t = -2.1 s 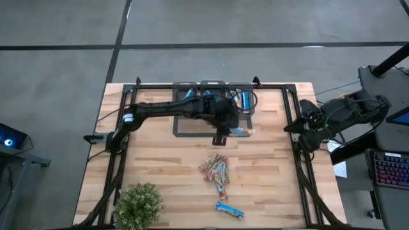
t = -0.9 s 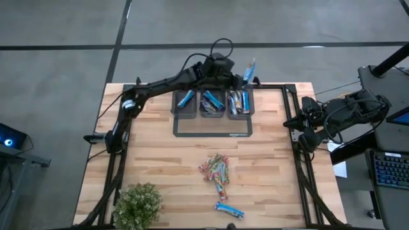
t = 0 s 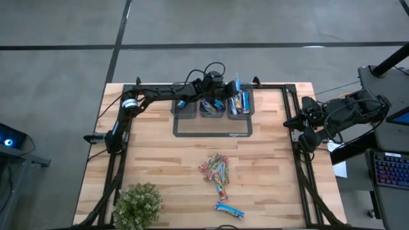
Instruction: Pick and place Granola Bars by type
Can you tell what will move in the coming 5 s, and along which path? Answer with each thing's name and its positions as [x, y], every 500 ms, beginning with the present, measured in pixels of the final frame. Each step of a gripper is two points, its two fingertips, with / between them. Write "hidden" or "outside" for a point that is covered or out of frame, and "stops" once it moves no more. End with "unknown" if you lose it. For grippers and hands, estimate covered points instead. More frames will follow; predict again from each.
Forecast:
blue and orange granola bar: [238, 84] [236, 86] [240, 81] [246, 80] [249, 82] [248, 86] [246, 90] [245, 94] [245, 100] [245, 103] [244, 103]
robot's left gripper: [235, 93]/[238, 92] [234, 94]/[236, 93] [239, 90]/[241, 89] [247, 89]/[248, 87] [246, 93]/[248, 91] [243, 94]/[246, 92] [240, 99]/[244, 97] [239, 101]/[244, 98] [237, 103]/[243, 101] [238, 101]/[243, 99] [244, 90]/[246, 90]

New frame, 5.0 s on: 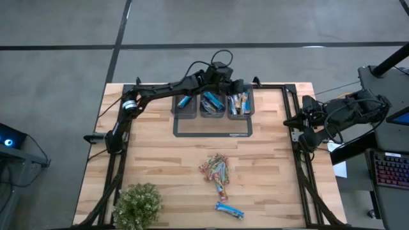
robot's left gripper: [244, 90]/[246, 90] [249, 107]/[249, 107] [238, 135]/[238, 135] [208, 131]/[208, 131] [198, 130]/[198, 130] [196, 132]/[196, 132] [191, 132]/[191, 132] stops
robot's right gripper: [283, 124]/[283, 124] [282, 124]/[282, 124] [279, 126]/[279, 126] [270, 131]/[270, 131] [259, 136]/[259, 136] [253, 140]/[253, 140] [243, 149]/[245, 146] [237, 155]/[244, 149] [233, 156]/[241, 150] [228, 177]/[234, 169] [229, 188]/[233, 179]

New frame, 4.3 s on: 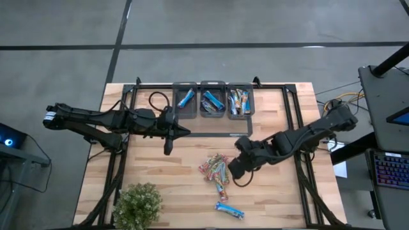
robot's right gripper: [230, 166]/[237, 160] [231, 185]/[235, 176] [225, 203]/[228, 193] [230, 213]/[233, 204] [232, 213]/[233, 202] [229, 212]/[232, 202] [229, 208]/[232, 199] [226, 194]/[232, 186] [224, 173]/[233, 170] [225, 169]/[234, 168] [222, 172]/[231, 170]

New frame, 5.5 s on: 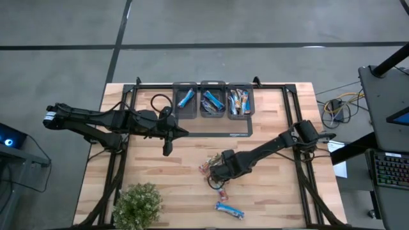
multicoloured granola bar: [225, 170] [225, 170] [226, 170] [226, 169] [227, 166] [227, 156] [219, 134] [212, 111] [203, 97] [194, 94] [185, 91]
robot's left gripper: [188, 133]/[188, 133] [188, 133]/[188, 133] [188, 133]/[188, 133] [188, 133]/[188, 133] [188, 133]/[188, 133] [182, 130]/[182, 130] [173, 127]/[173, 127] [169, 127]/[169, 127] [170, 121]/[170, 121] [169, 119]/[169, 119] [170, 118]/[170, 118]
robot's right gripper: [221, 173]/[231, 171] [223, 172]/[229, 171] [225, 172]/[228, 171] [225, 171]/[227, 171] [228, 166]/[230, 166] [226, 159]/[228, 158] [212, 147]/[214, 146] [203, 118]/[205, 117] [203, 97]/[205, 96] [194, 93]/[196, 93] [183, 89]/[185, 89]

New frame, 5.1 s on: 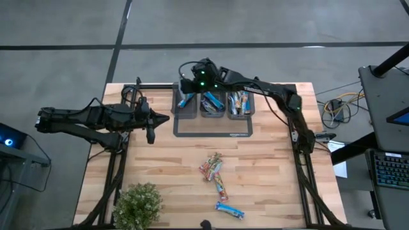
multicoloured granola bar: [183, 90] [184, 92] [186, 94] [187, 97] [189, 101] stops
robot's left gripper: [170, 118]/[170, 118] [170, 117]/[170, 117] [170, 117]/[170, 117] [170, 117]/[170, 117] [170, 117]/[170, 117] [170, 117]/[170, 117] [170, 118]/[170, 118] [173, 119]/[173, 119] [185, 122]/[187, 129] [196, 123]/[198, 134] [202, 133]/[204, 143]
robot's right gripper: [182, 89]/[183, 89] [183, 92]/[185, 92] [186, 95]/[187, 95] [185, 95]/[188, 95] [184, 96]/[189, 96] [185, 96]/[186, 96] [188, 93]/[188, 93] [211, 98]/[211, 98] [232, 98]/[232, 98] [237, 109]/[237, 109] [247, 119]/[247, 119]

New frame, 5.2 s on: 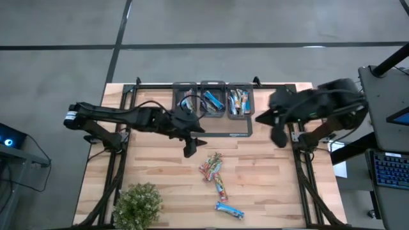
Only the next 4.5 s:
robot's left gripper: [204, 132]/[206, 142] [212, 128]/[214, 138] [215, 132]/[218, 141] [213, 140]/[217, 149] [215, 144]/[221, 152] [211, 151]/[218, 158] [209, 157]/[216, 164] [209, 155]/[216, 161] [210, 154]/[217, 160] [211, 151]/[218, 157]
robot's right gripper: [255, 120]/[255, 120] [270, 120]/[270, 120] [272, 128]/[272, 128] [270, 129]/[270, 129] [272, 127]/[272, 127] stops

